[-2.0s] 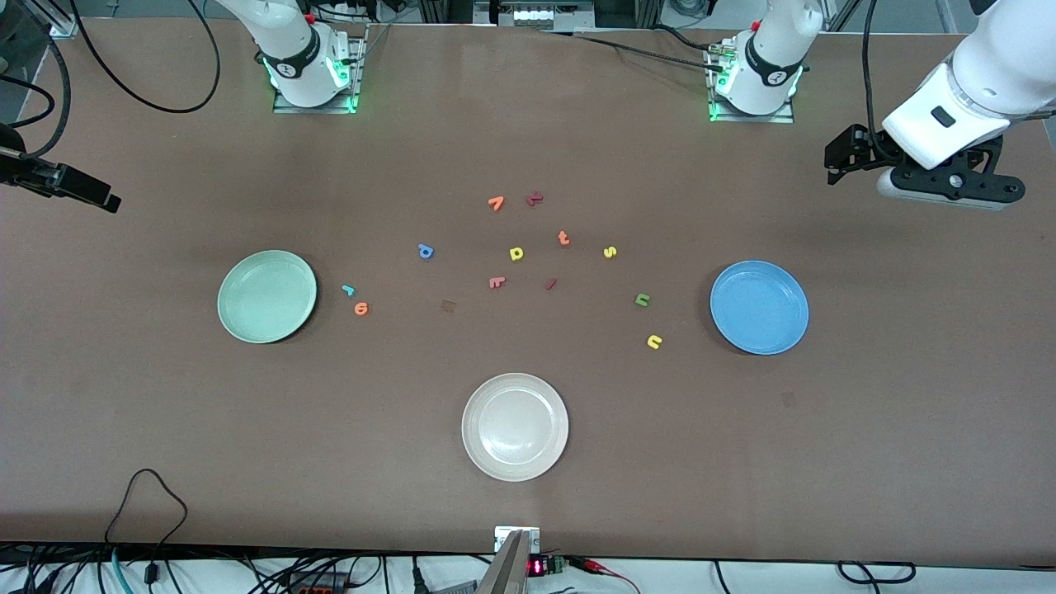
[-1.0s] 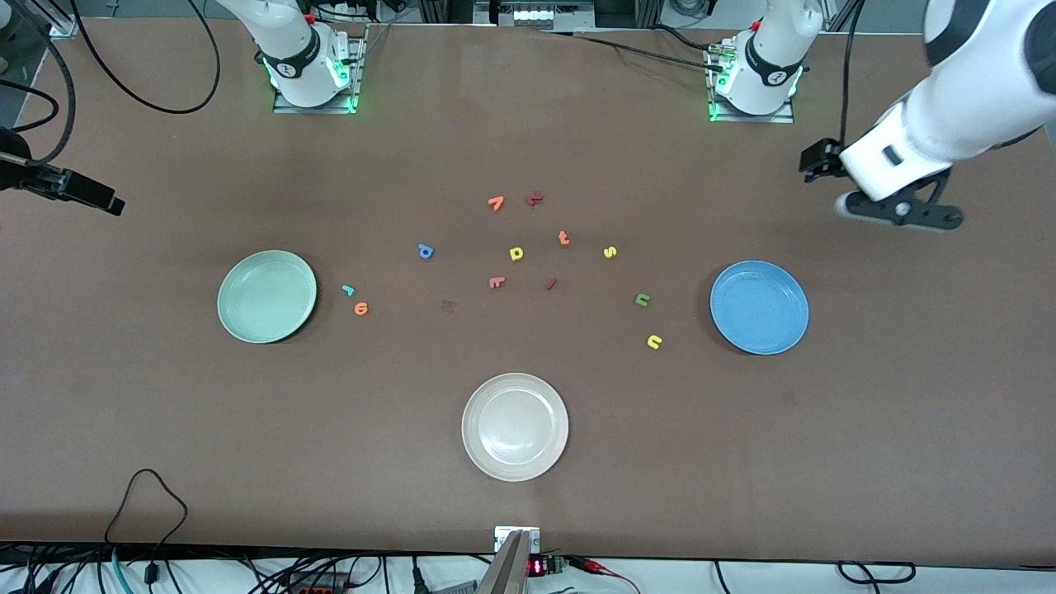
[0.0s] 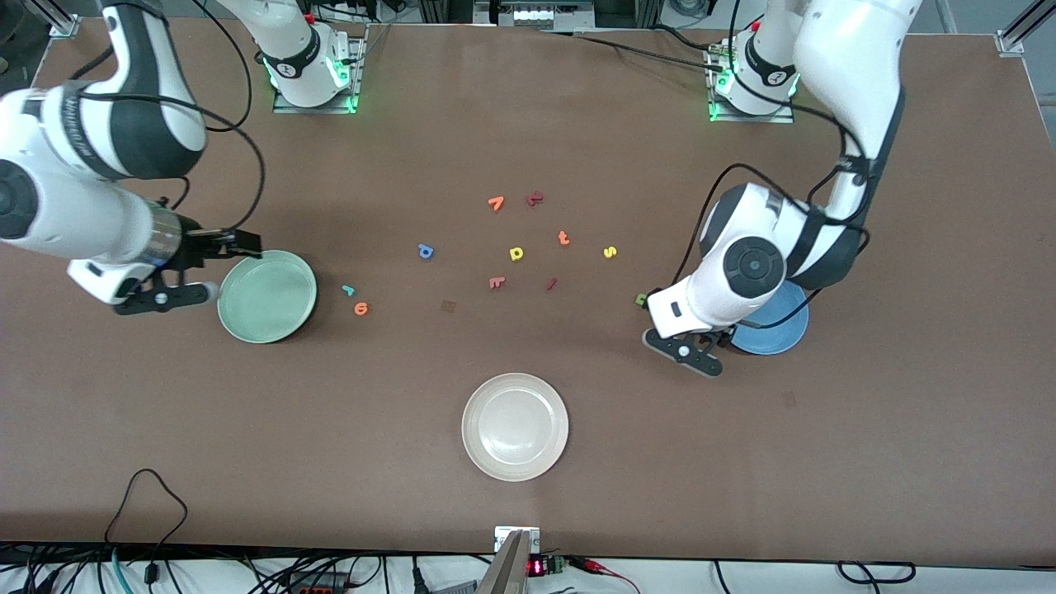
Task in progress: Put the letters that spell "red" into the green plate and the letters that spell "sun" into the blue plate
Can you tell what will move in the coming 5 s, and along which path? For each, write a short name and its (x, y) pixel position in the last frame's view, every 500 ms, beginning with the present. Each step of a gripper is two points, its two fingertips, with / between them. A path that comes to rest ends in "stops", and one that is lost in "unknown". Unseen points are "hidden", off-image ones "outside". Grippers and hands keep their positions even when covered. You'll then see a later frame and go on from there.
robot's left gripper: (654, 317)/(698, 338) (635, 327)/(673, 348) (635, 333)/(665, 349) (647, 337)/(658, 343) (720, 317)/(734, 322) (751, 316)/(764, 320) (717, 305)/(755, 321) (624, 285)/(667, 298) (622, 292)/(654, 306) (634, 297)/(646, 302) (691, 289)/(704, 293)
robot's right gripper: (205, 262)/(258, 253) (252, 266)/(301, 260) (271, 267)/(315, 277) (305, 278)/(345, 286) (320, 287)/(354, 294) (325, 289)/(358, 296) (326, 284)/(358, 291) (327, 285)/(359, 292) (332, 286)/(356, 293) stops

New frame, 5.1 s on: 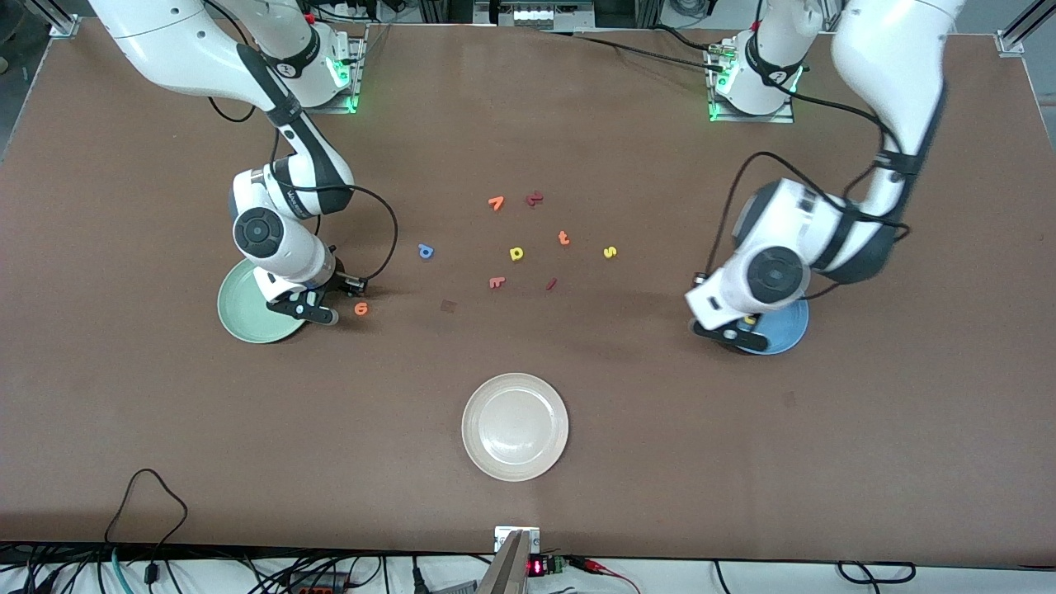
robot's left gripper: (716, 291)/(730, 294) (743, 287)/(757, 289) (715, 279)/(758, 289) (592, 243)/(636, 243) (585, 244)/(625, 244) (601, 253)/(622, 253) (604, 253)/(617, 253) (664, 259)/(678, 258) (725, 291)/(738, 293) (719, 295)/(741, 298) (716, 281)/(767, 288)
robot's right gripper: (338, 288)/(358, 293) (339, 289)/(359, 294) (344, 291)/(355, 294) (329, 297)/(341, 300) (250, 294)/(264, 296) (249, 297)/(277, 301) (262, 296)/(306, 302) (333, 295)/(358, 297) (347, 307)/(371, 308) stops

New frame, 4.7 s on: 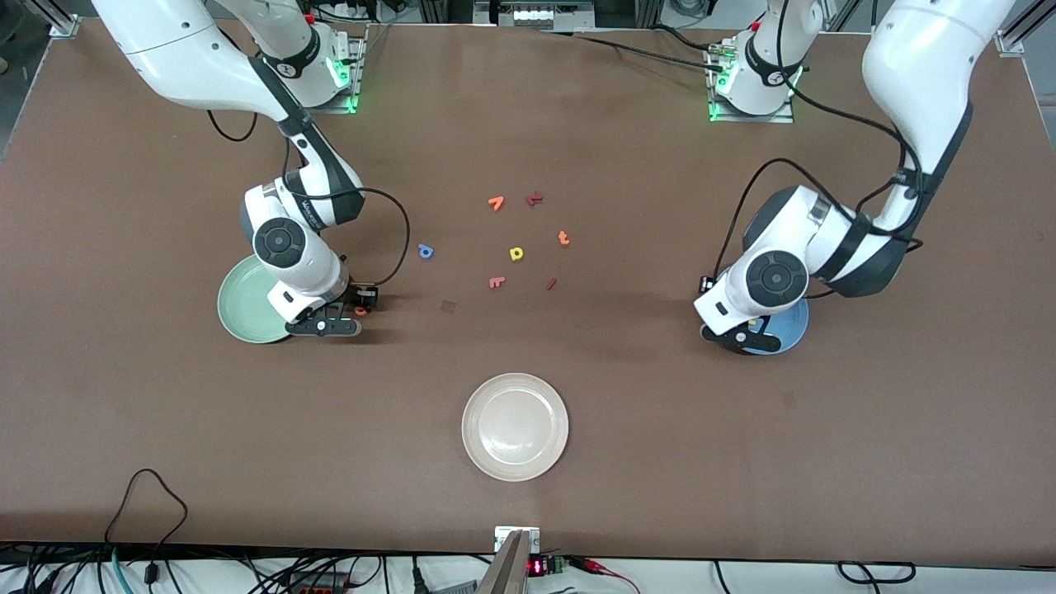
orange letter e: (361, 309) (361, 309) (359, 309) (353, 311) (279, 307) (264, 307) (283, 310) (292, 312) stops
robot's left gripper: (715, 291)/(752, 297) (729, 268)/(784, 275) (776, 254)/(837, 270) (846, 249)/(912, 261) (869, 222)/(934, 230) (867, 215)/(932, 223) (866, 213)/(931, 221) (860, 209)/(926, 218) stops
robot's right gripper: (342, 308)/(367, 308) (342, 306)/(368, 306) (347, 306)/(366, 306) (351, 306)/(363, 306) (266, 305)/(279, 305) (263, 298)/(280, 298) (241, 296)/(288, 294) (328, 266)/(376, 256) (375, 247)/(420, 245) (401, 250)/(443, 251) (409, 251)/(441, 252)

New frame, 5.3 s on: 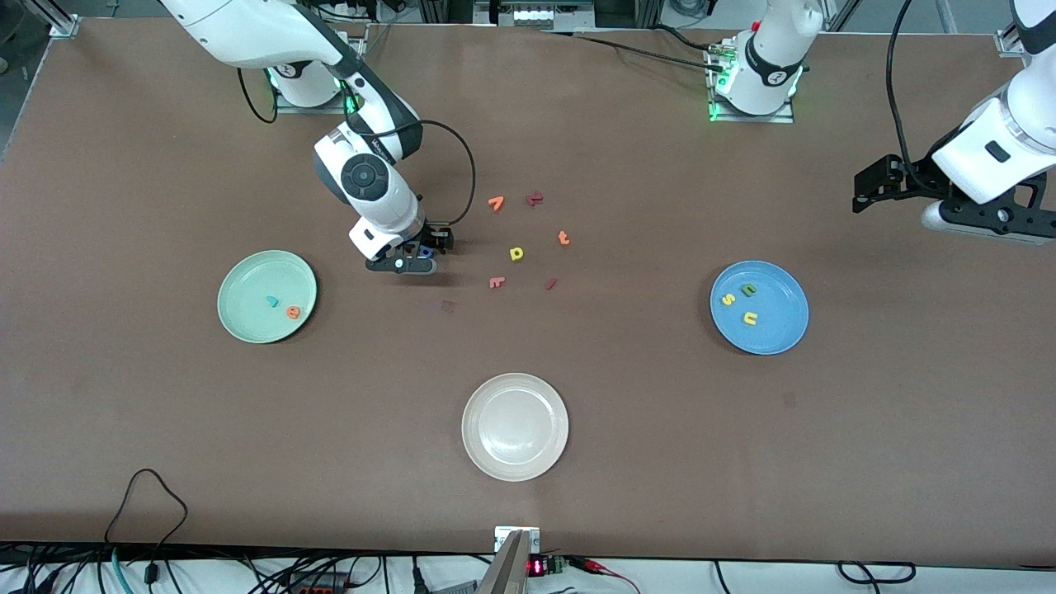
blue letter d: (426, 251) (426, 251) (426, 251) (425, 252) (422, 255) (398, 262) (331, 278) (268, 294) (277, 294) stops
robot's left gripper: (856, 207)/(922, 217) (851, 194)/(915, 204) (846, 197)/(909, 208) (845, 200)/(908, 210) (838, 203)/(902, 215) stops
robot's right gripper: (410, 250)/(442, 250) (411, 249)/(443, 249) (413, 249)/(441, 250) (418, 250)/(437, 251) (419, 252)/(433, 252) (402, 262)/(416, 262) (289, 278)/(305, 278) (261, 291)/(275, 291) (227, 292)/(265, 294) (119, 239)/(176, 247) (20, 186)/(83, 202)

